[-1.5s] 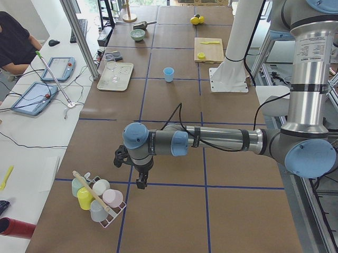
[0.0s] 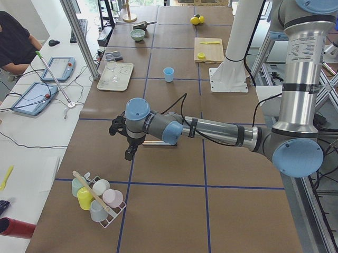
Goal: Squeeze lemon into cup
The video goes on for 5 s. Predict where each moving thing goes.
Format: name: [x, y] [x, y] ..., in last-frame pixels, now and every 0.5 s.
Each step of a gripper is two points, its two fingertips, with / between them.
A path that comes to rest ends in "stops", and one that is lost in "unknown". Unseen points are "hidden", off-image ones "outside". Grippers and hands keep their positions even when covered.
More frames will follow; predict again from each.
robot's left gripper: [131, 158]/[139, 143] [130, 150]/[139, 136] [131, 146]/[139, 133] [131, 147]/[139, 133] [129, 146]/[137, 132] stops
robot's right gripper: [165, 8]/[164, 6] [168, 19]/[169, 15] [176, 33]/[177, 30] [189, 49]/[189, 44] [195, 56]/[195, 51] [197, 58]/[197, 53] [199, 59]/[199, 53] stops

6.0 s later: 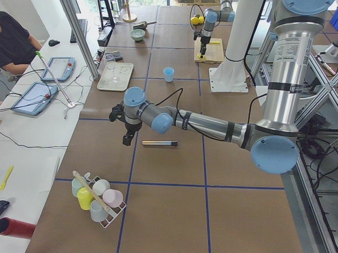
yellow lemon slice: [201, 54] [201, 54] [201, 54] [200, 54] [200, 53] [200, 52] [199, 51] [190, 52] [181, 53] [175, 60] [169, 67]
robot's right gripper: [201, 59]/[200, 54] [201, 59]/[201, 54] [201, 59]/[201, 55] [200, 59]/[200, 55] [199, 57]/[199, 55] [199, 55]/[199, 53] [198, 53]/[198, 50] [190, 54]/[190, 51] [175, 60]/[176, 57] [165, 70]/[166, 67] [166, 74]/[167, 70]

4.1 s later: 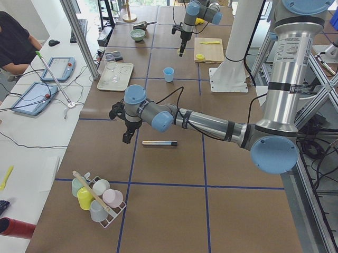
yellow lemon slice: [180, 53] [174, 60] [168, 68] [168, 70] hidden hidden hidden hidden hidden hidden hidden
robot's left gripper: [128, 142]/[137, 129] [128, 142]/[137, 129] [128, 142]/[137, 129] [128, 142]/[137, 129] [128, 142]/[137, 129] [128, 142]/[136, 129] [139, 143]/[144, 130] [149, 147]/[152, 134] [154, 149]/[158, 137] stops
robot's right gripper: [173, 61]/[174, 58] [164, 71]/[165, 68] [166, 74]/[167, 70] [168, 73]/[169, 69] [167, 72]/[169, 67] [167, 69]/[169, 62] [164, 53]/[165, 47] [156, 38]/[156, 32] [153, 24]/[152, 18] [153, 22]/[152, 16] [153, 21]/[152, 16]

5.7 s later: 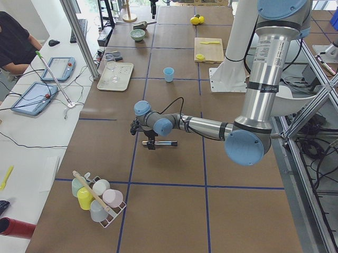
steel muddler with black tip: [160, 143] [159, 142] [158, 141] [149, 127] [137, 109] [130, 91] [139, 77] [147, 62] [153, 57] [157, 56] [161, 54]
robot's left gripper: [154, 149]/[156, 137] [154, 149]/[157, 140] [155, 146]/[156, 142] [142, 136]/[144, 132] [125, 116]/[127, 113] [123, 90]/[125, 87] [134, 71]/[136, 68] [143, 61]/[144, 57] [151, 54]/[152, 50] [156, 49]/[157, 45] [158, 53]/[160, 50]
robot's right gripper: [153, 20]/[152, 15] [153, 20]/[152, 15] [153, 20]/[152, 15] [154, 17]/[154, 12] [160, 12]/[159, 7] [163, 11]/[163, 6] [164, 10]/[164, 5] [165, 10]/[165, 5] [165, 5]/[165, 0] stops

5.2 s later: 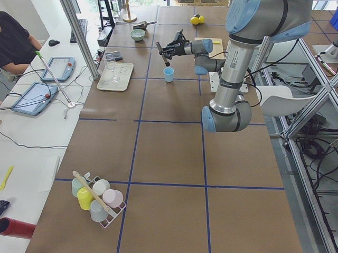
steel muddler with black tip: [163, 54] [164, 56] [165, 58] [166, 61] [166, 63] [167, 65] [168, 60] [168, 52] [162, 45] [154, 53] [153, 66]
robot's left gripper: [159, 54]/[160, 51] [160, 56]/[161, 53] [162, 58]/[163, 55] [163, 60]/[164, 57] [163, 63]/[164, 60] [164, 64]/[165, 62] [165, 62]/[166, 60] [165, 51]/[166, 49] [158, 42]/[160, 39] [149, 49]/[151, 46] [146, 63]/[149, 61]

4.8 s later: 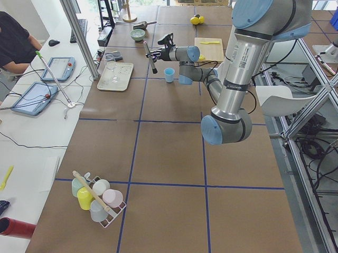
steel muddler with black tip: [150, 57] [155, 75] [161, 93] [165, 109] [166, 120] [165, 128] [165, 133] [164, 132] [164, 133] stops
robot's left gripper: [146, 56]/[149, 54] [148, 72]/[150, 70] [154, 96]/[156, 93] [159, 113]/[161, 110] [161, 122]/[162, 119] [163, 137]/[164, 133] [160, 135]/[161, 132] [159, 135]/[160, 132] [159, 137]/[160, 133] [158, 137]/[159, 127] [146, 130]/[149, 119]

